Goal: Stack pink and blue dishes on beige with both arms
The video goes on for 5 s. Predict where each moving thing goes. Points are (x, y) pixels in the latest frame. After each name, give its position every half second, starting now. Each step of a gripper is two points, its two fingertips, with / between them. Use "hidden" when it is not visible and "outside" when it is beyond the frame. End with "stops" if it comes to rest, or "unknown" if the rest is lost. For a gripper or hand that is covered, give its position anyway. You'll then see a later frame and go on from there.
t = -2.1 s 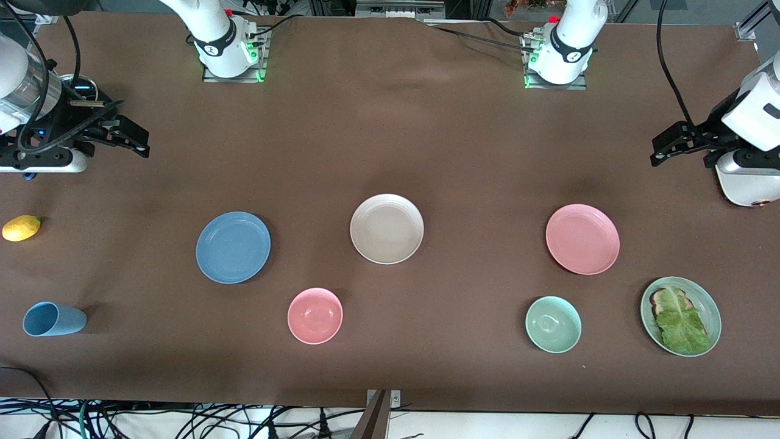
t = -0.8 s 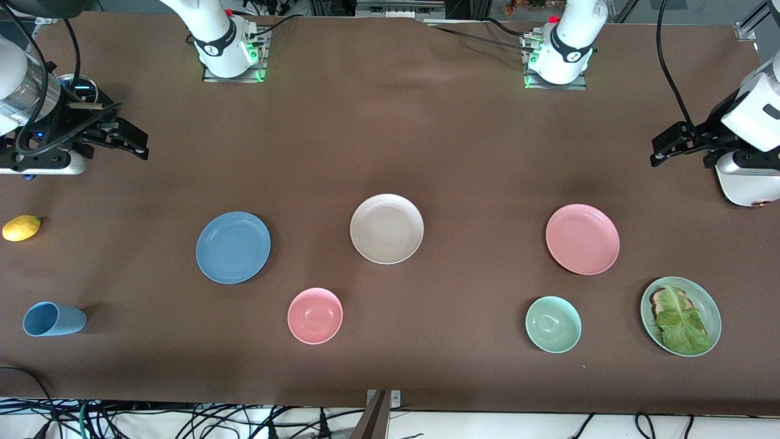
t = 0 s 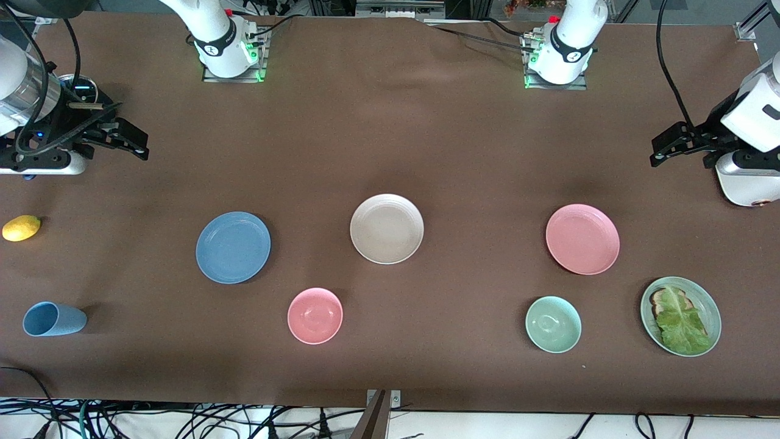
robot's left gripper: (653, 162)/(703, 163) (652, 162)/(702, 163) (652, 162)/(701, 163) (652, 162)/(701, 163) (652, 162)/(701, 163) (652, 162)/(701, 163) (651, 162)/(701, 163) (651, 162)/(700, 163) (646, 168)/(693, 169) (651, 192)/(693, 188) (638, 212)/(675, 207)

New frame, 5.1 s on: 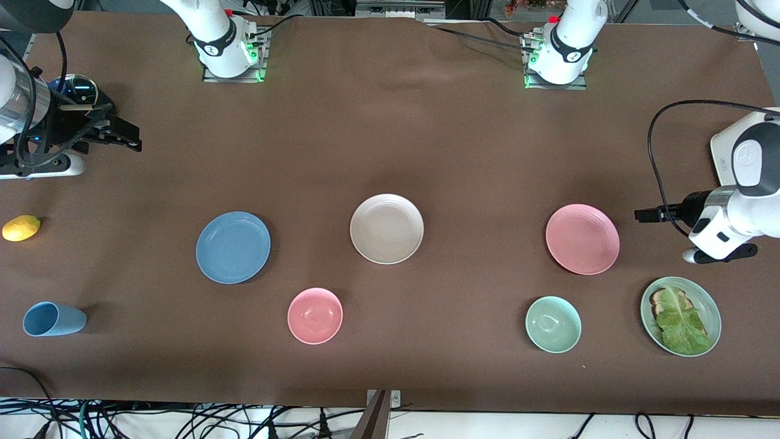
pink plate: (583, 239) (583, 239) (583, 239) (583, 239) (583, 239) (583, 235) (571, 226) (534, 220) (472, 224) (423, 224) (399, 226)
robot's left gripper: (637, 214)/(673, 209) (621, 236)/(654, 231) (610, 242)/(642, 239) (601, 235)/(632, 233) (601, 231)/(623, 229) (611, 231)/(613, 231) (624, 218)/(626, 218) (574, 211)/(576, 211) (506, 210)/(508, 210) (455, 212)/(456, 211) (428, 210)/(430, 210)
robot's right gripper: (89, 149)/(137, 147) (87, 149)/(135, 147) (92, 150)/(139, 147) (102, 167)/(148, 163) (115, 182)/(159, 179) (130, 200)/(170, 197) (138, 211)/(177, 210) (141, 220)/(178, 219) (147, 229)/(183, 229) (157, 237)/(191, 236) (168, 244)/(199, 243)

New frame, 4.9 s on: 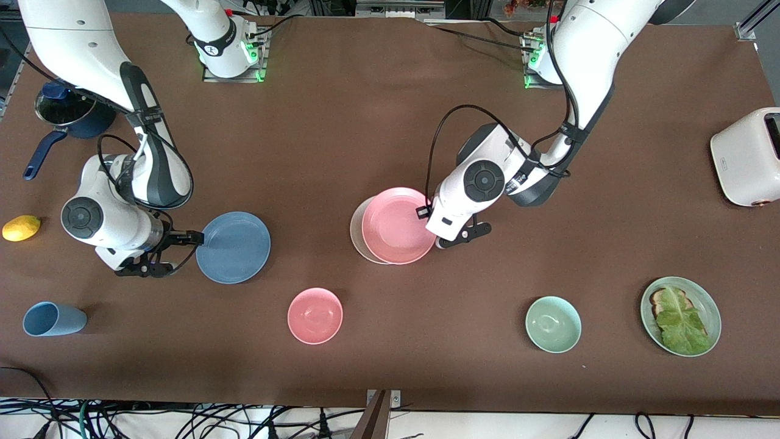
blue plate: (233, 248) (233, 248) (233, 248) (233, 248) (233, 250) (235, 247) (260, 238) (321, 231) (366, 228) (383, 225) (385, 221)
robot's left gripper: (432, 211)/(434, 211) (422, 212)/(427, 210) (415, 222)/(441, 212) (458, 237)/(488, 222) (519, 243)/(552, 229) (582, 241)/(616, 231) (616, 225)/(654, 217) (631, 191)/(674, 183) (635, 169)/(680, 162) (649, 151)/(699, 153) (648, 152)/(697, 155)
robot's right gripper: (166, 242)/(198, 242) (177, 247)/(202, 246) (188, 248)/(204, 247) (192, 247)/(201, 247) (196, 248)/(197, 248) (186, 253)/(188, 253) (207, 243)/(209, 243) (276, 228)/(277, 227) (331, 224)/(332, 224) (344, 220)/(345, 220) (345, 217)/(346, 217)

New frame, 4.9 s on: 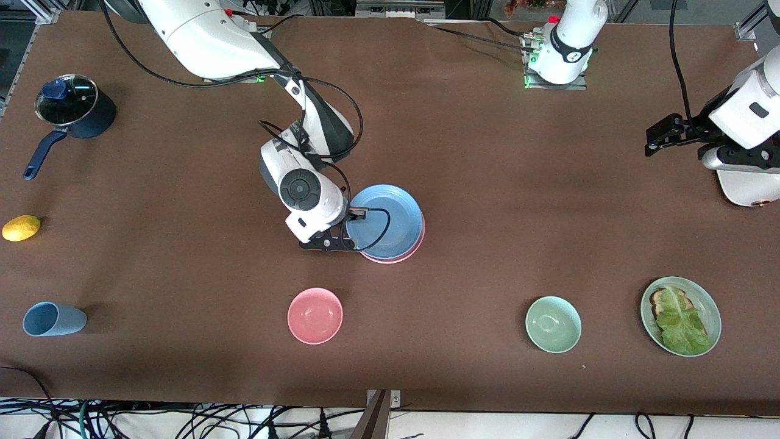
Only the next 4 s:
robot's right gripper: (345, 217)/(346, 217) (348, 217)/(349, 217) (348, 219)/(352, 219) (337, 221)/(365, 223) (282, 232)/(319, 237) (189, 209)/(232, 212) (108, 165)/(155, 165) (88, 141)/(136, 140) (85, 144)/(133, 142)

